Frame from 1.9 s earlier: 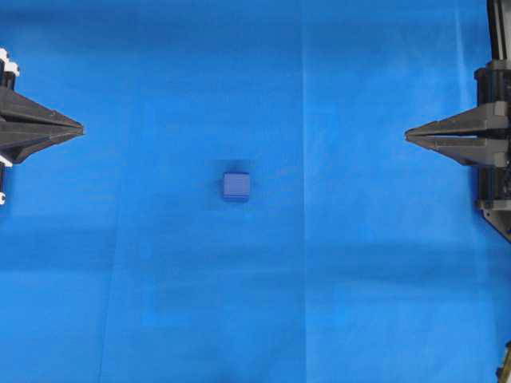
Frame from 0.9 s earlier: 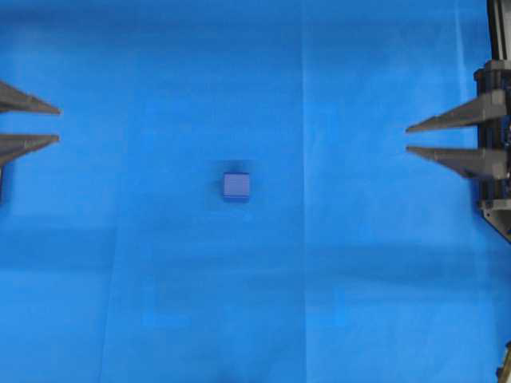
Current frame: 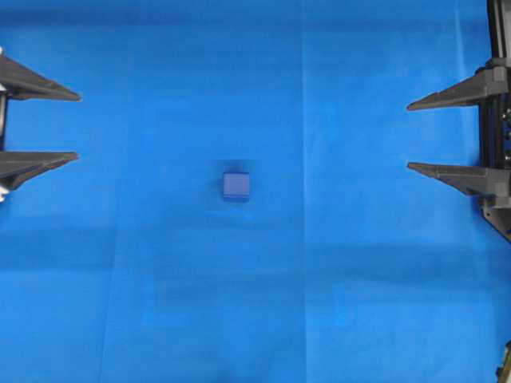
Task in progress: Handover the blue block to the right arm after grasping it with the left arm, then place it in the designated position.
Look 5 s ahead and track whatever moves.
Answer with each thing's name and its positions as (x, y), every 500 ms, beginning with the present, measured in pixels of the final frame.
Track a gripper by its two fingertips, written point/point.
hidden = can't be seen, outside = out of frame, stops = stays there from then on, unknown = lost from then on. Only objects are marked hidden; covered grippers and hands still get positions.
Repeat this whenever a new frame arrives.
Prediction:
left gripper: (81, 98)/(78, 156) (176, 94)/(176, 152) (219, 100)/(220, 156) (228, 117)/(231, 168) (230, 129)/(233, 177) (233, 129)/(236, 177) (234, 130)/(237, 178) (235, 132)/(238, 179) (237, 137)/(239, 183) (239, 158)/(241, 198) (240, 169)/(243, 207)
right gripper: (406, 108)/(407, 165) (406, 107)/(407, 165) (406, 107)/(407, 165) (406, 108)/(406, 166) (405, 109)/(406, 167) (405, 109)/(406, 167) (404, 110)/(405, 167) (404, 110)/(404, 167) (402, 111)/(403, 168) (399, 113)/(400, 168) (398, 113)/(398, 169)

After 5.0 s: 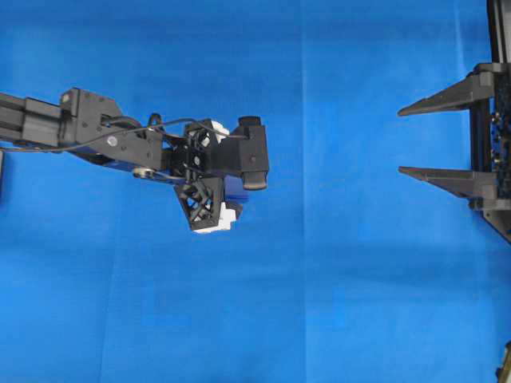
blue block: (236, 186) (236, 186) (236, 186) (236, 184) (237, 177) (238, 171) (238, 171) (238, 171) (240, 164) (217, 152) (204, 147)
left gripper: (240, 169)/(243, 207) (239, 172)/(242, 207) (238, 174)/(240, 205) (239, 171)/(240, 201) (242, 160)/(243, 195) (244, 152)/(247, 190) (244, 152)/(247, 190) (244, 152)/(247, 190) (247, 145)/(250, 187) (229, 134)/(230, 178) (220, 129)/(218, 173)

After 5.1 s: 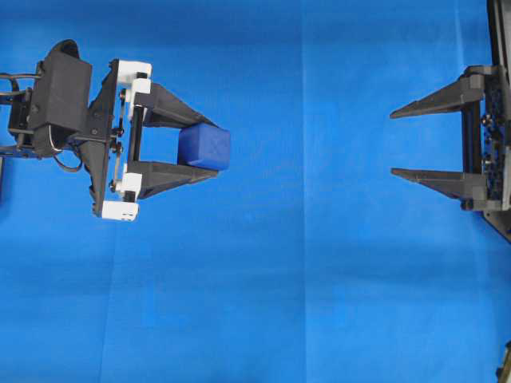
right gripper: (390, 116)/(390, 171) (390, 112)/(389, 166) (392, 116)/(387, 155) (392, 120)/(386, 149) (392, 120)/(386, 148) (392, 120)/(386, 148) (367, 123)/(364, 151) (316, 128)/(319, 155) (234, 134)/(245, 160) (190, 137)/(205, 162) (184, 137)/(199, 161)

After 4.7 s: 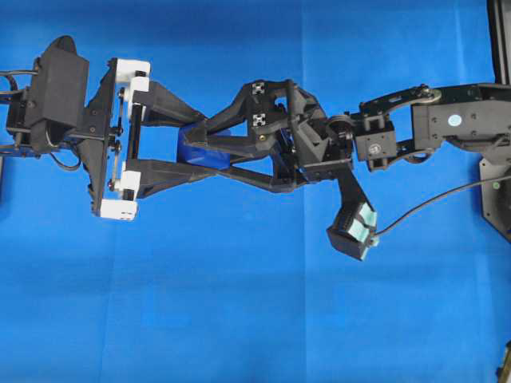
blue block: (204, 146) (204, 146) (204, 145) (203, 143) (203, 142) (253, 133) (298, 126) (312, 125) (317, 126) (322, 128) (322, 128)
left gripper: (218, 127)/(217, 172) (218, 127)/(217, 172) (218, 126)/(217, 173) (217, 122)/(217, 176) (216, 118)/(216, 180) (212, 120)/(211, 180) stops
right gripper: (184, 137)/(200, 162) (184, 138)/(199, 161) (184, 137)/(199, 159) (187, 134)/(201, 157) (189, 131)/(202, 154) (242, 124)/(253, 146) (289, 116)/(297, 139) (305, 111)/(311, 141) (312, 108)/(315, 147) (317, 105)/(319, 152) (317, 105)/(319, 151)

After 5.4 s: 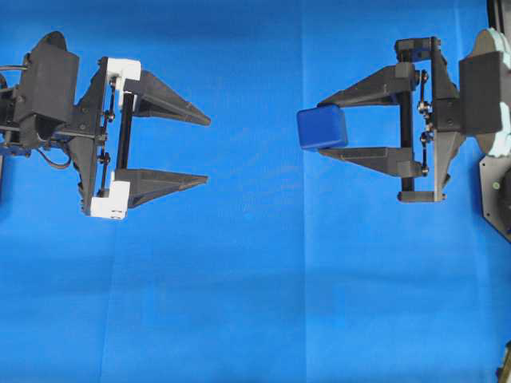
blue block: (322, 128) (323, 127) (330, 129) (337, 134) (331, 139) (324, 143) (281, 163) (253, 177) (235, 185) stops
right gripper: (317, 105)/(319, 151) (318, 104)/(320, 150) (326, 108)/(326, 151) (331, 115)/(330, 155) (325, 120)/(324, 158) (319, 124)/(319, 162) (277, 146)/(275, 181) (249, 162)/(248, 194) (231, 170)/(230, 200) stops

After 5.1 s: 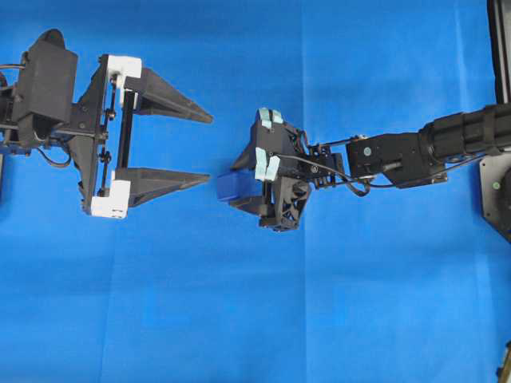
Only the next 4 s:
blue block: (236, 185) (250, 184) stops
right gripper: (229, 168)/(228, 203) (231, 165)/(228, 202) (259, 141)/(257, 184) (307, 111)/(305, 160) (330, 102)/(329, 154) (328, 106)/(328, 159) (325, 109)/(327, 161) stops

